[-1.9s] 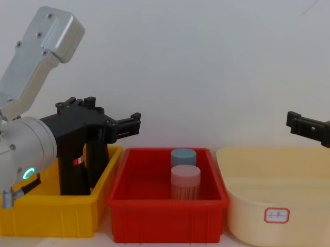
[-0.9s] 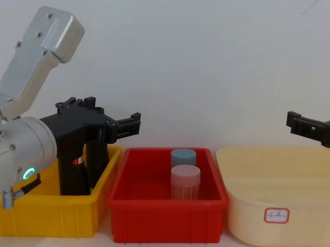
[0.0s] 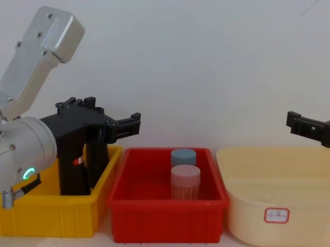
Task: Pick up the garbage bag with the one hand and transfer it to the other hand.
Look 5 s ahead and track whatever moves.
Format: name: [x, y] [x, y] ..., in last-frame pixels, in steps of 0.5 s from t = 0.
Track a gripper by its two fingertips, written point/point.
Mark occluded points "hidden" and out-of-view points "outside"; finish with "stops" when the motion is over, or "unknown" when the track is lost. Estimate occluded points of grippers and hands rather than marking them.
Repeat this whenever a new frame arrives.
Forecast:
black garbage bag roll with red label: [73, 164] [73, 164] [73, 164] [73, 164] [73, 164] [73, 164] [73, 164] [73, 164] [73, 164] [76, 164] [79, 157]
left gripper: [90, 104]/[136, 123] [90, 104]/[136, 123] [84, 104]/[129, 123] [50, 110]/[96, 129] [39, 119]/[85, 136] [35, 128]/[81, 142] [32, 136]/[78, 148] [45, 142]/[84, 153] [58, 146]/[89, 155] [71, 148]/[88, 155] [77, 143]/[88, 148]

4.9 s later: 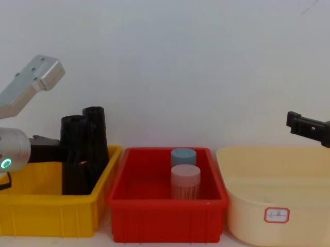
black garbage bag roll with red label: [77, 164] [87, 132] [101, 99] [133, 76] [166, 76] [182, 78] [186, 79] stops
left gripper: [75, 149]/[86, 155] [86, 117]/[97, 123] [101, 85]/[111, 89] [135, 62]/[144, 65] [170, 62]/[177, 64] [187, 63]/[194, 65] [191, 64]/[199, 66] stops
right gripper: [292, 121]/[329, 111] [292, 121]/[329, 111] [292, 121]/[329, 111] [292, 121]/[329, 111] [292, 121]/[329, 111] [289, 122]/[329, 112] [274, 122]/[316, 113] [252, 118]/[290, 108] [233, 114]/[268, 104] [209, 112]/[244, 103] [190, 113]/[226, 104]

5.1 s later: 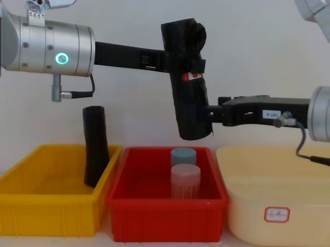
black garbage bag roll with red label: [188, 79] [188, 79] [188, 79] [188, 79] [188, 79] [191, 82] [199, 86] [216, 86] [238, 87] [271, 88] [309, 97]
left gripper: [193, 64]/[201, 66] [193, 64]/[201, 66] [193, 64]/[201, 66] [193, 64]/[201, 66] [193, 64]/[201, 66] [191, 64]/[204, 67] [187, 64]/[210, 67] [187, 64]/[210, 67] [185, 59]/[208, 61] [168, 54]/[189, 55] [142, 51]/[162, 51]
right gripper: [187, 114]/[222, 104] [179, 115]/[211, 106] [174, 116]/[203, 107] [174, 115]/[196, 109] [176, 114]/[189, 110] [177, 114]/[189, 110] [178, 114]/[191, 110] [195, 112]/[208, 108] [217, 111]/[229, 107] [250, 109]/[262, 105] [288, 117]/[300, 113]

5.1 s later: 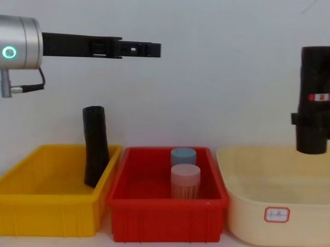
black garbage bag roll with red label: [316, 99] [325, 123] [327, 145] [328, 167] [328, 180] stops
left gripper: [137, 50]/[156, 50] [108, 52]/[128, 53] [89, 53]/[109, 53] [72, 53]/[93, 54] [61, 54]/[82, 54] stops
right gripper: [295, 119]/[308, 115] [311, 129]/[326, 122] [315, 132]/[329, 125] [316, 134]/[329, 127] [314, 123]/[329, 117] [308, 92]/[329, 89] [279, 85]/[302, 82] [235, 105]/[255, 102] [198, 140]/[215, 134] [183, 161]/[197, 152] [179, 176]/[192, 165]

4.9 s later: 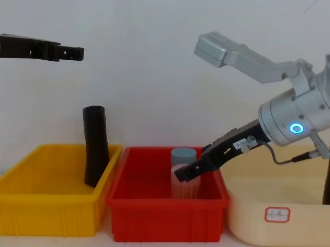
toothpick jar with pink lid: [186, 189] [186, 189] [186, 189] [186, 189] [186, 189] [185, 190] [183, 190] [182, 189] [182, 177] [191, 146] [215, 111]
right gripper: [179, 175]/[193, 165] [178, 177]/[191, 166] [179, 177]/[190, 167] [176, 181]/[187, 170] [173, 187]/[185, 175] [173, 189]/[183, 179] [173, 190]/[181, 181] [174, 188]/[180, 180] [174, 173]/[181, 166] [183, 139]/[190, 134] [207, 102]/[214, 99]

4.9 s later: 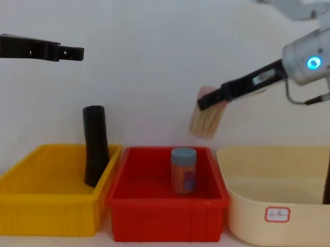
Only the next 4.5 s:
toothpick jar with pink lid: [209, 112] [239, 104] [260, 112] [260, 154] [258, 196] [262, 207] stops
left gripper: [59, 54]/[80, 54] [59, 54]/[80, 54] [59, 54]/[80, 54] [59, 54]/[80, 54] [59, 53]/[80, 54] [64, 51]/[85, 51] [73, 47]/[94, 47] [82, 44]/[103, 44] [88, 42]/[109, 42] [89, 41]/[110, 41]
right gripper: [201, 104]/[208, 100] [231, 95]/[237, 92] [252, 103]/[258, 99] [257, 126]/[263, 121] [259, 131]/[265, 126] [262, 121]/[270, 117] [268, 102]/[283, 97] [272, 87]/[301, 80] [275, 77]/[314, 69] [275, 76]/[315, 67]

